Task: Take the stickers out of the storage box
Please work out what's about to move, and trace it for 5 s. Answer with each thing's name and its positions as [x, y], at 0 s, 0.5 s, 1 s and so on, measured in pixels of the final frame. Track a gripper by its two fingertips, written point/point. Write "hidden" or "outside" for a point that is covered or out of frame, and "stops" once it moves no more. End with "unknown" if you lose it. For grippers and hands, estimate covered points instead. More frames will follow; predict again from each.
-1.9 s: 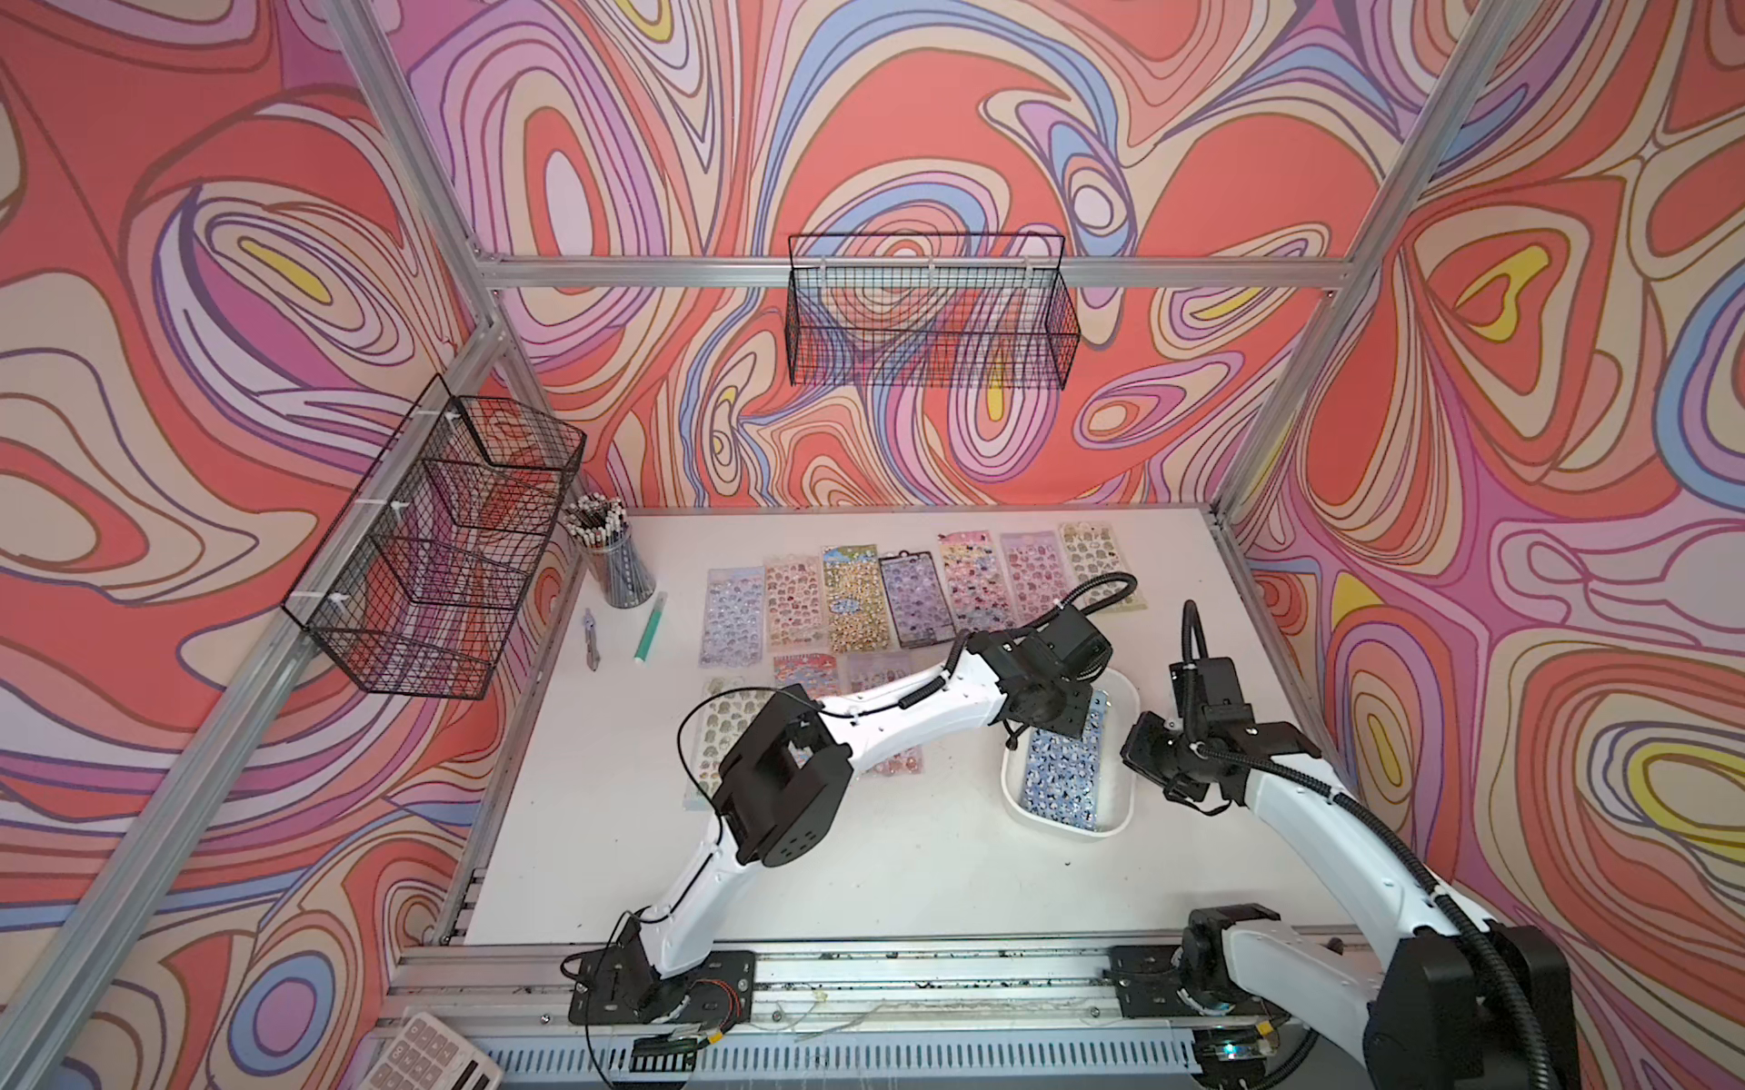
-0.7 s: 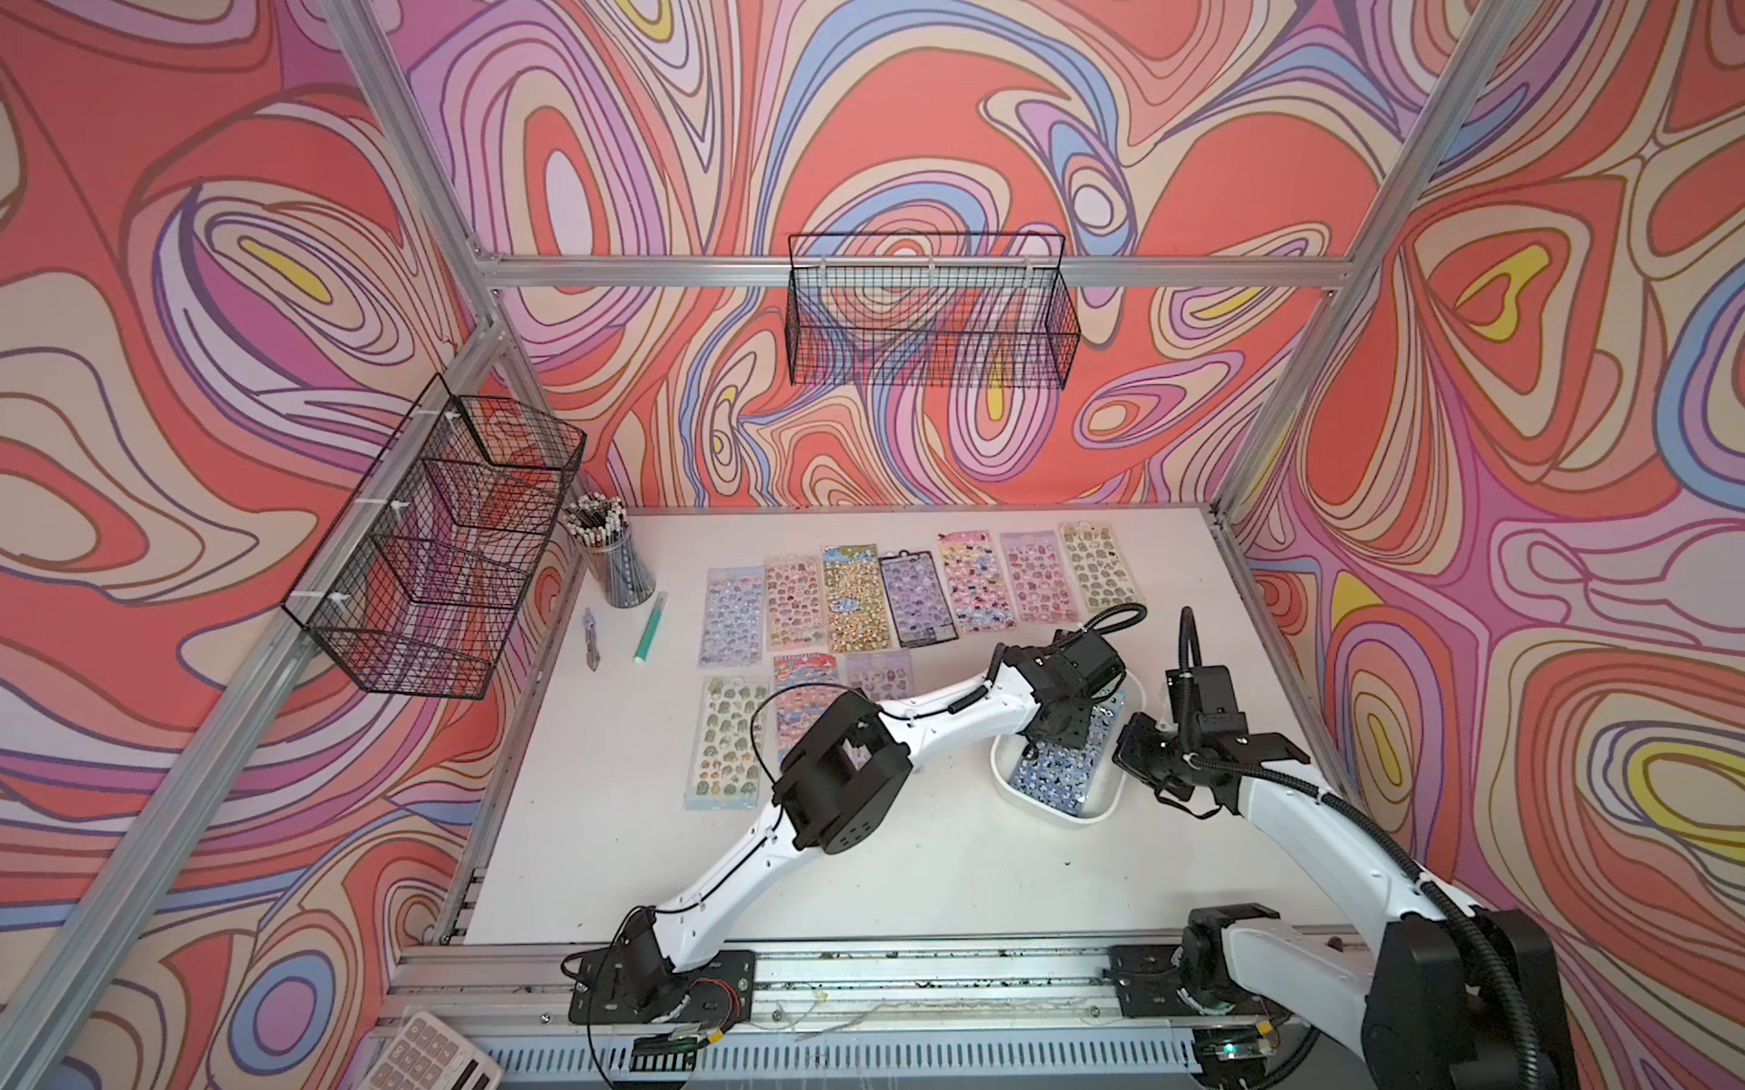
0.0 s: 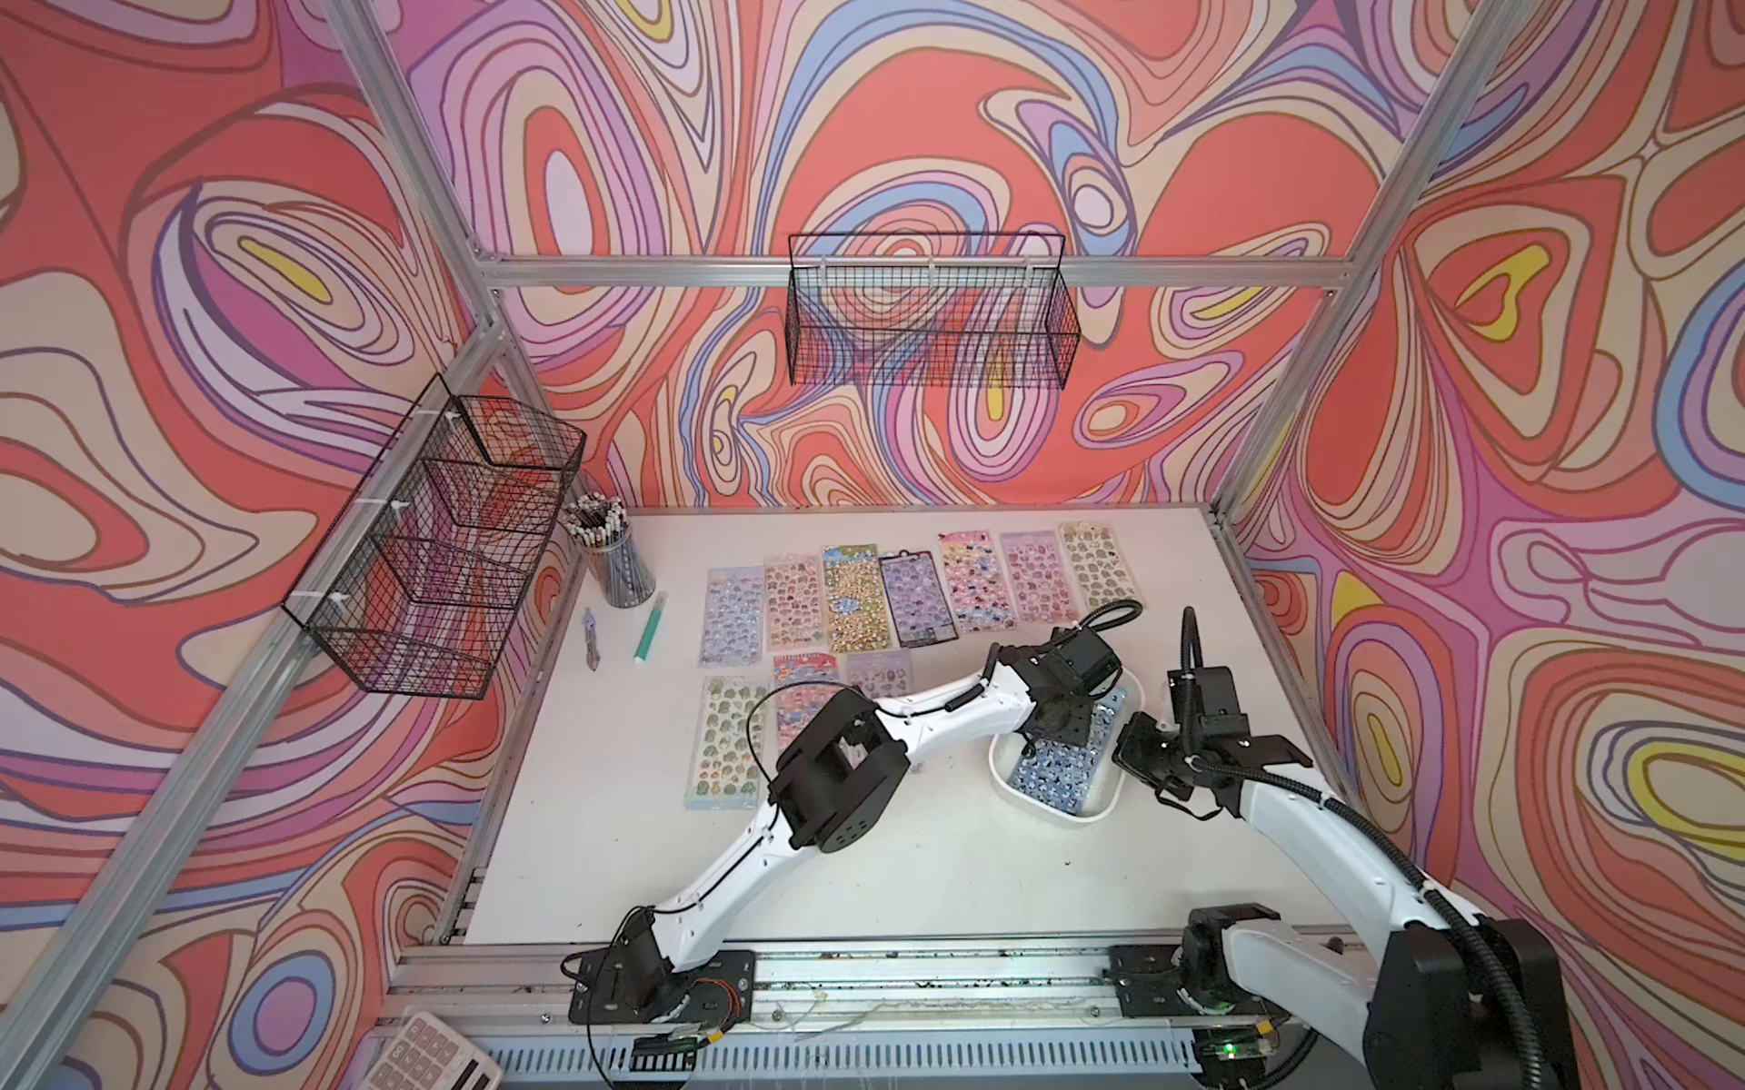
robot's left gripper: [1039, 721]/[1077, 730] [1055, 728]/[1071, 732] [1060, 728]/[1082, 732] [1068, 730]/[1093, 734] [1071, 732]/[1095, 735] [1073, 741]/[1097, 743] [1081, 750]/[1106, 752] [1099, 719]/[1124, 720] [1051, 716]/[1088, 723] [1046, 698]/[1084, 709] [1038, 693]/[1075, 702]
robot's right gripper: [1119, 752]/[1119, 752] [1118, 755]/[1119, 755] [1119, 755]/[1119, 755] [1109, 746]/[1123, 755] [1113, 725]/[1136, 740] [1118, 709]/[1140, 723] [1136, 690]/[1159, 704] [1139, 698]/[1162, 712] [1135, 716]/[1157, 729] [1127, 739]/[1145, 750] [1116, 739]/[1130, 748]

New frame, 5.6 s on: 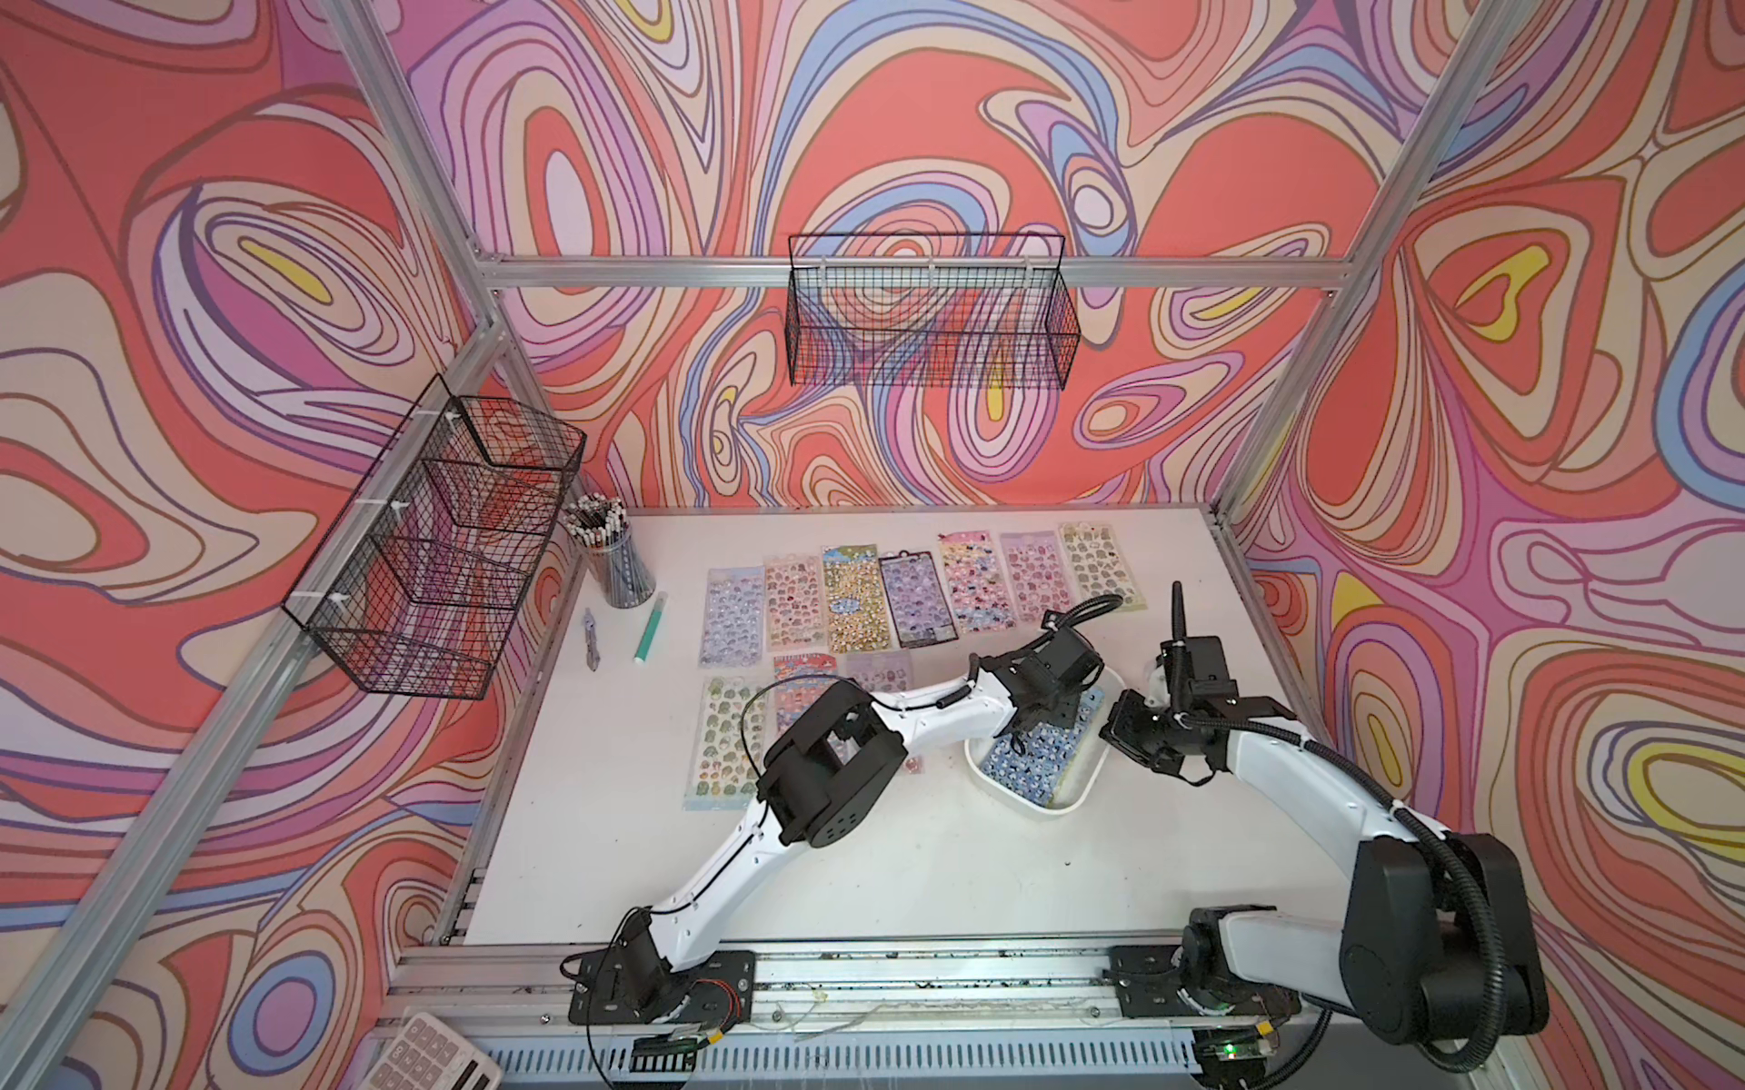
robot's left gripper: [1031, 687]/[1068, 697] [1036, 674]/[1074, 685] [1024, 684]/[1063, 692] [1039, 690]/[1073, 693] [1061, 697]/[1076, 697] [1071, 702]/[1071, 702] [1078, 714]/[1078, 714] stops
robot's right gripper: [1104, 734]/[1110, 737] [1107, 731]/[1108, 732] [1101, 733]/[1101, 734] [1099, 733]/[1100, 733] [1098, 733]/[1098, 733] [1092, 730]/[1100, 734] [1087, 713]/[1109, 725] [1107, 687]/[1118, 692] [1102, 699]/[1112, 704] stops

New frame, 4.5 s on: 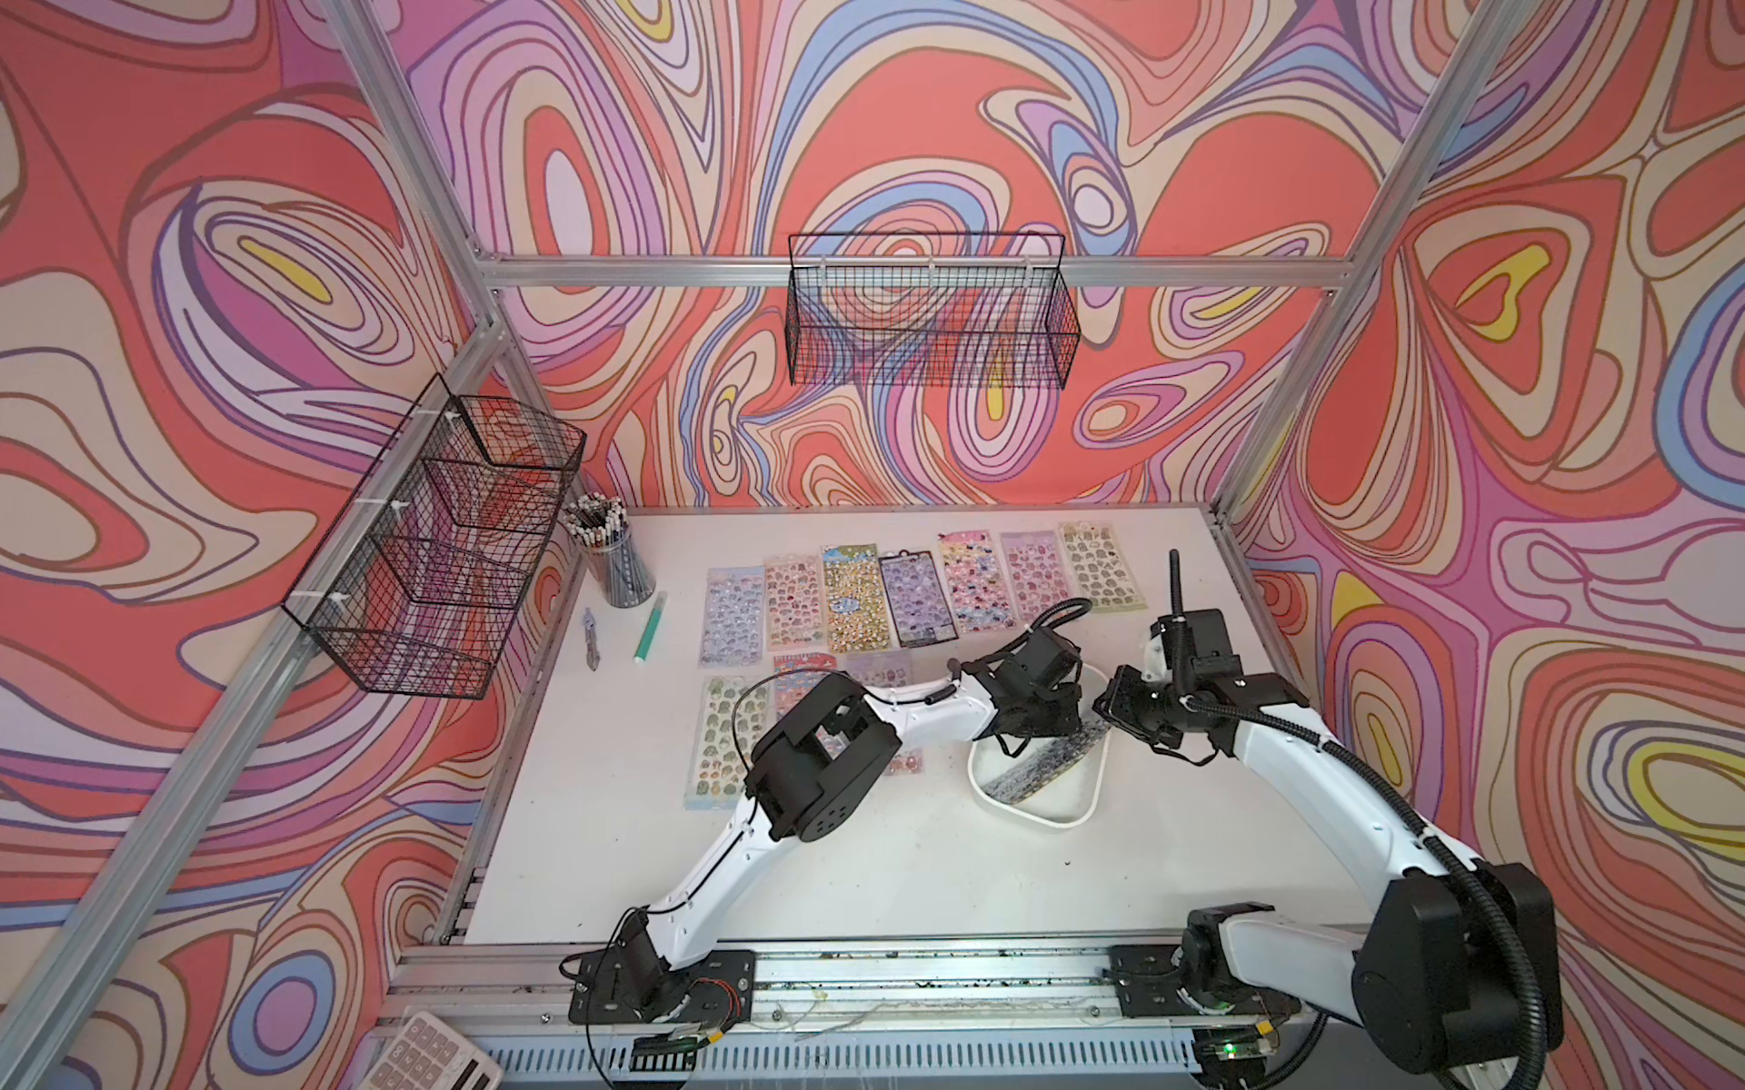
blue sticker sheet: [1047, 752] [1047, 752] [1047, 752] [1047, 752] [1047, 752] [1047, 752] [1047, 752] [1049, 752] [1052, 754] [1073, 725] [1086, 684]
robot's left gripper: [1076, 722]/[1076, 722] [1074, 721]/[1074, 721] [1074, 721]/[1074, 721] [1074, 721]/[1074, 721] [1075, 721]/[1075, 721] [1075, 721]/[1075, 721] [1075, 721]/[1075, 721] [1074, 720]/[1074, 720] [1073, 717]/[1073, 717] [1056, 680]/[1079, 679] [1005, 608]/[1025, 607]
robot's right gripper: [1095, 706]/[1107, 712] [1098, 707]/[1111, 714] [1092, 721]/[1105, 728] [1090, 718]/[1102, 726] [1086, 716]/[1099, 723] [1085, 717]/[1098, 725] [1083, 720]/[1095, 728] [1084, 724]/[1093, 729] [1089, 727]/[1089, 727] [1100, 691]/[1100, 691] [1110, 647]/[1110, 647]

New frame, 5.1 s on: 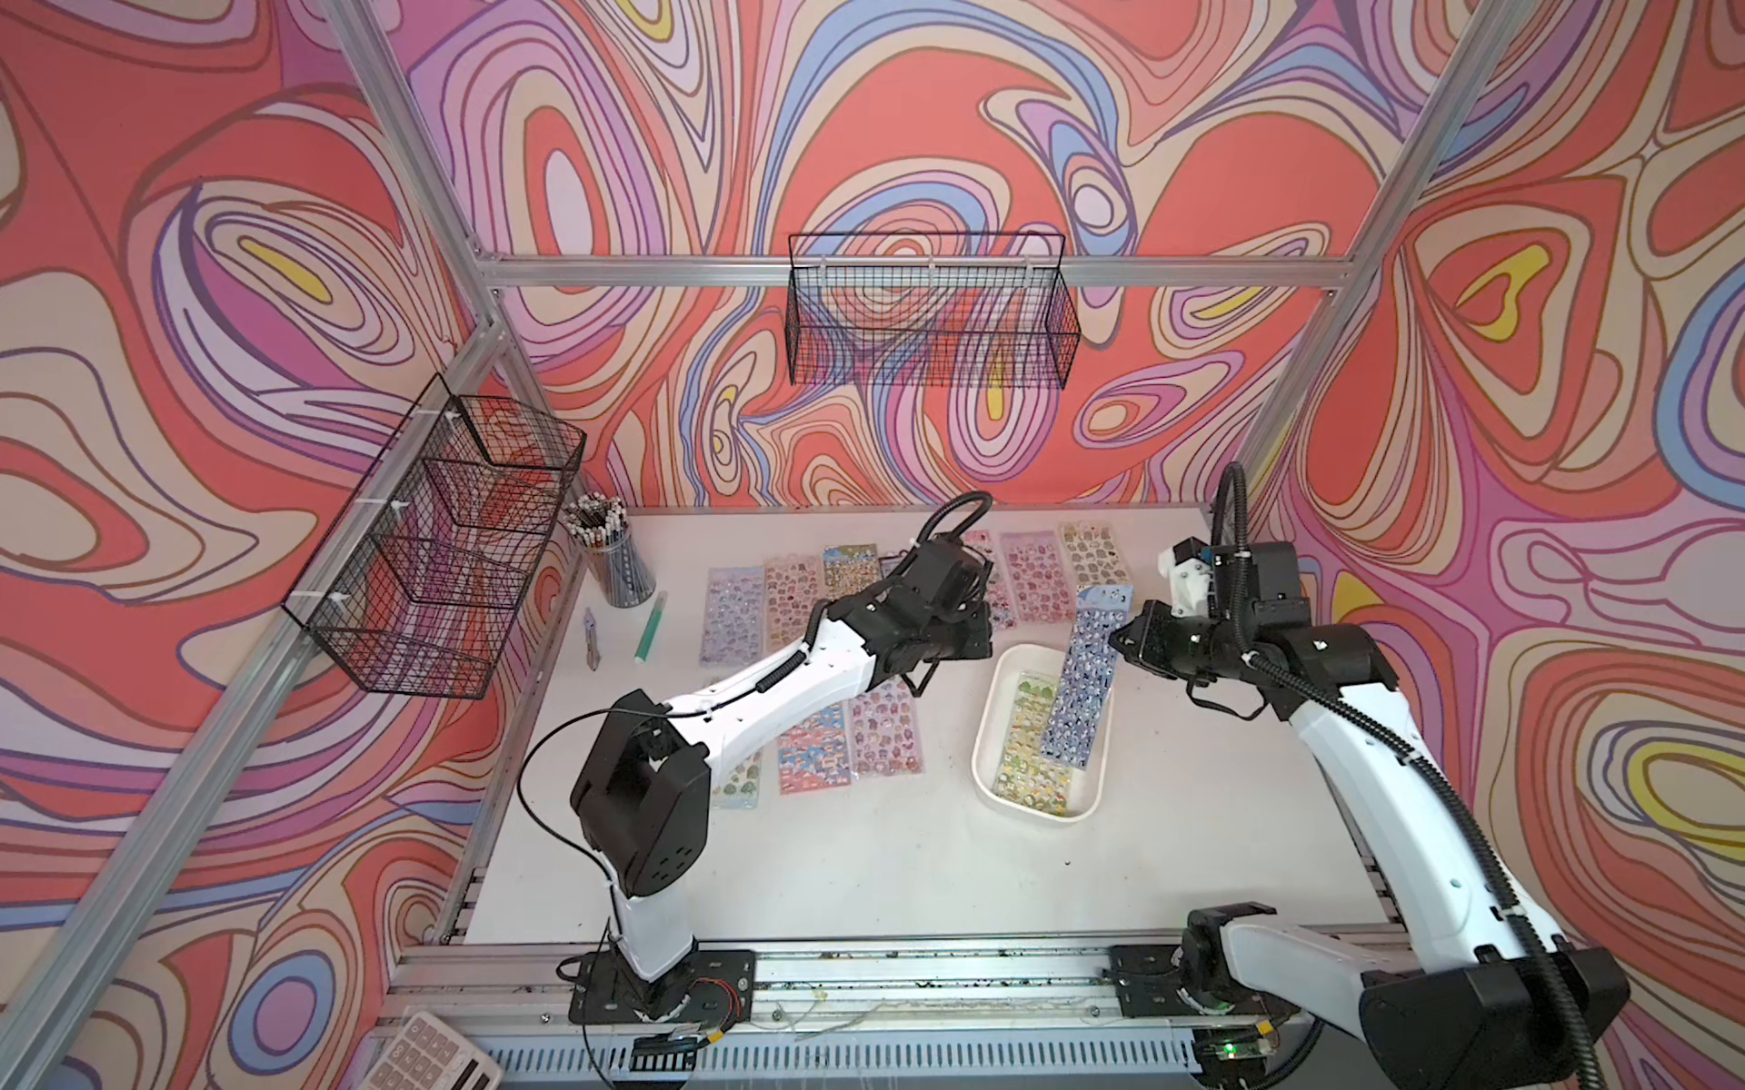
white storage box: [1044, 733] [1044, 733] [1099, 742] stops
blue sticker sheet: [1088, 676] [1066, 670] [1071, 668] [1034, 685] [968, 729] [958, 725] stops
yellow-green sticker sheet: [1039, 741] [1039, 741] [1089, 748] stops
robot's left gripper: [976, 633]/[993, 632] [966, 719]/[979, 719] [1035, 715]/[1047, 715] [882, 684]/[897, 681] [812, 704]/[829, 702] [820, 721]/[836, 719] [945, 704]/[976, 706] [1029, 727]/[1064, 732] [1051, 736]/[1063, 738] stops
robot's right gripper: [1111, 639]/[1111, 639] [1091, 631]/[1091, 631] [1082, 629]/[1082, 629] [1054, 651]/[1054, 651] [982, 691]/[982, 691] [968, 682]/[983, 685] [1052, 611]/[1090, 618] [1112, 723]/[1157, 734] [1106, 737]/[1151, 750] [1094, 742]/[1140, 756] [1082, 718]/[1114, 730]

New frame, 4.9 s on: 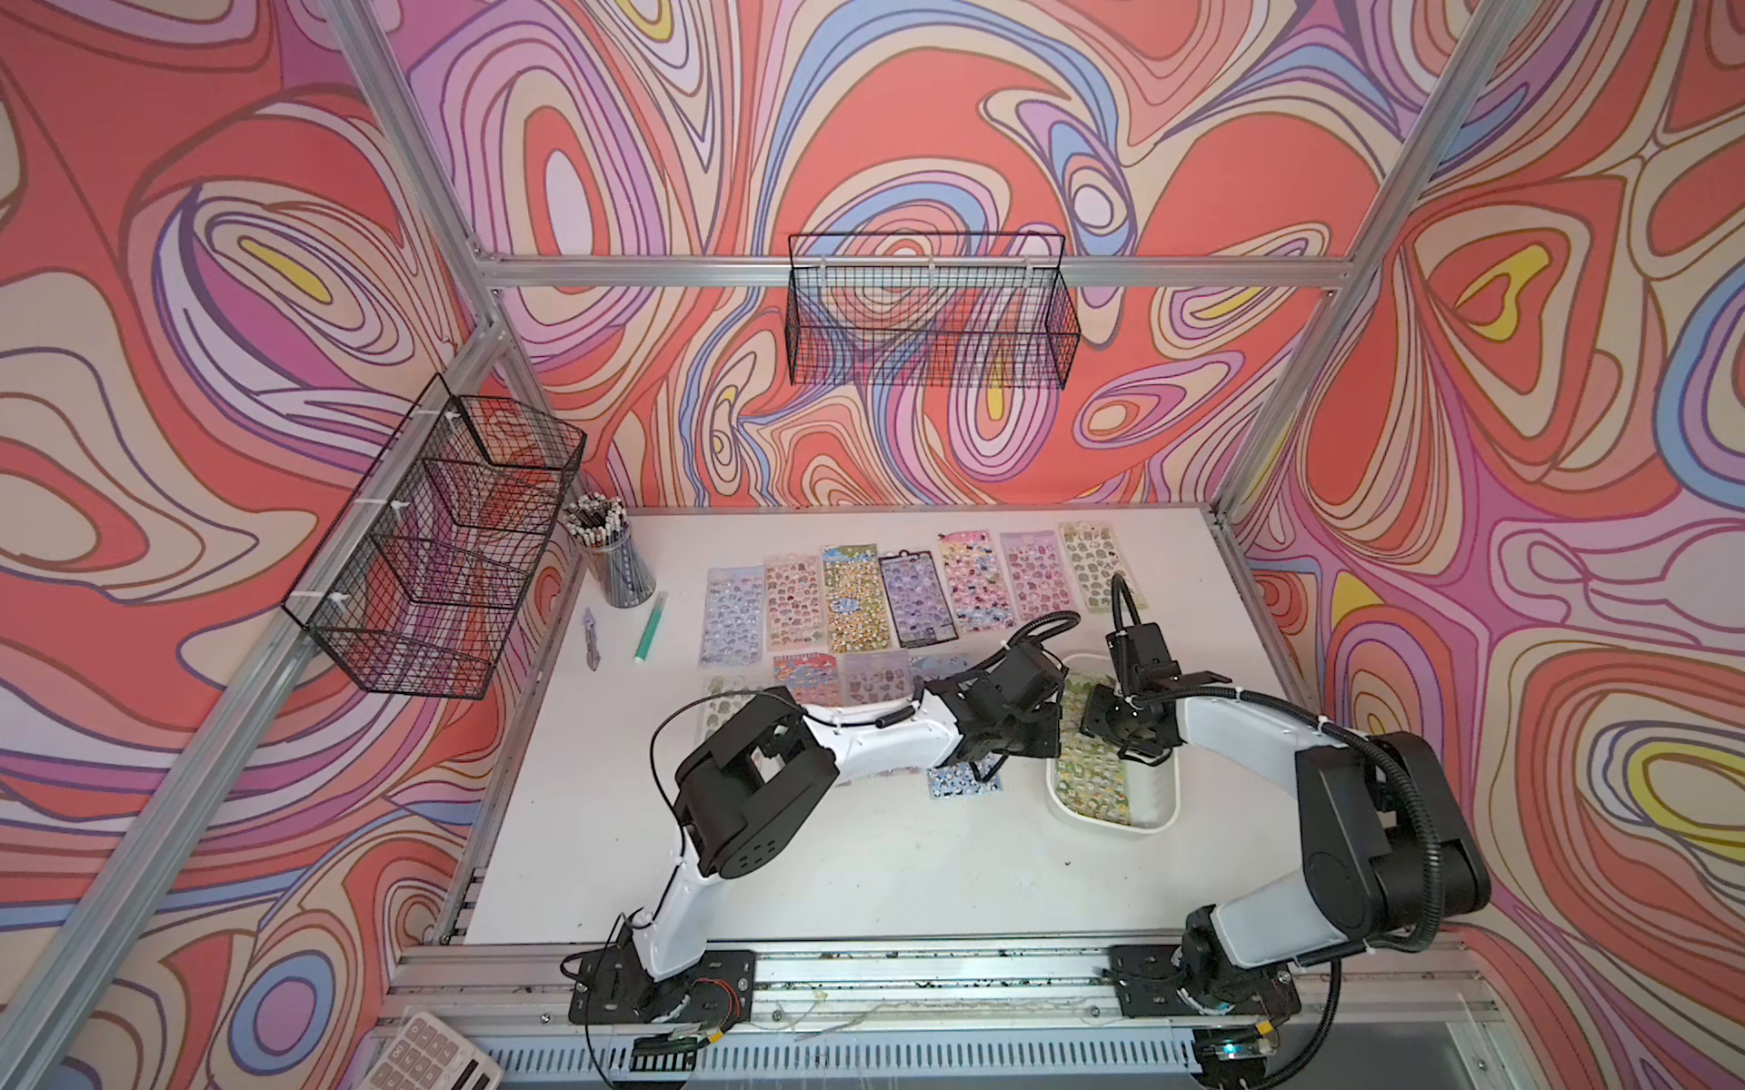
yellow-green sticker sheet: [1091, 747] [1093, 741] [1093, 755] [1091, 760] [1088, 760] [1085, 763] [1085, 766] [1080, 766] [1066, 755] [1029, 740] [992, 725]
robot's left gripper: [1053, 735]/[1060, 736] [1053, 735]/[1059, 735] [1053, 735]/[1059, 735] [1052, 734]/[1059, 735] [1035, 719]/[1062, 721] [1028, 703]/[1049, 704] [1043, 693]/[1059, 693] [1039, 696]/[1052, 697] [1042, 693]/[1042, 693] [997, 623]/[997, 623] [985, 661]/[985, 661]
robot's right gripper: [1085, 724]/[1120, 736] [1081, 709]/[1102, 717] [1062, 700]/[1095, 713] [1065, 714]/[1092, 726] [1057, 716]/[1081, 727] [1053, 717]/[1074, 727] [1050, 718]/[1071, 728] [1050, 721]/[1071, 731] [1057, 708]/[1080, 719] [1132, 667]/[1166, 680] [1149, 721]/[1168, 727]

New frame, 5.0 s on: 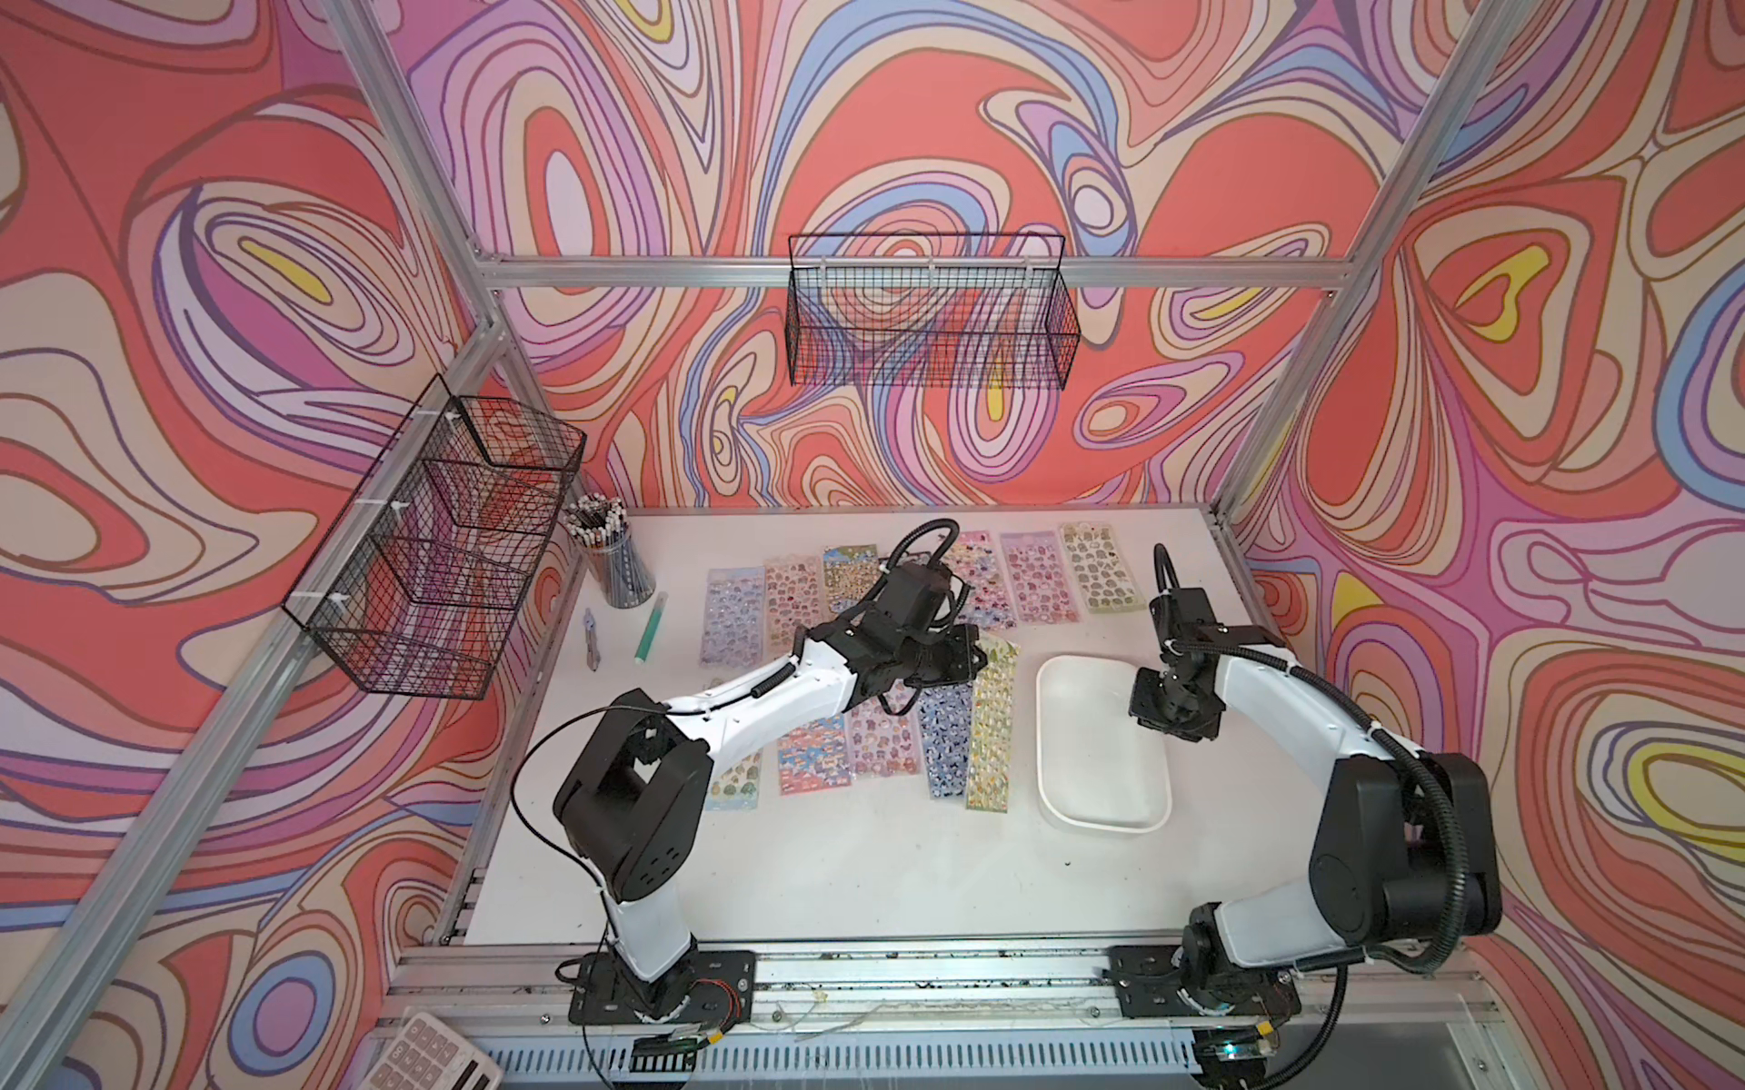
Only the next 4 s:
white storage box: [1101, 741] [1107, 695] [1131, 687] stops
yellow-green sticker sheet: [992, 725] [1006, 728] [1039, 728] stops
robot's left gripper: [985, 661]/[985, 661] [988, 672]/[988, 672] [1011, 674]/[1011, 674] [999, 673]/[1010, 671] [945, 621]/[1003, 622] [702, 650]/[779, 641] [627, 706]/[698, 693] [672, 674]/[737, 672] [671, 672]/[735, 670]
robot's right gripper: [1149, 721]/[1168, 727] [1169, 688]/[1170, 688] [1188, 675]/[1191, 675] [1187, 681]/[1208, 680] [1199, 630]/[1257, 643] [1154, 670]/[1218, 693] [1139, 652]/[1202, 669] [1125, 635]/[1186, 646] [1111, 632]/[1170, 639]

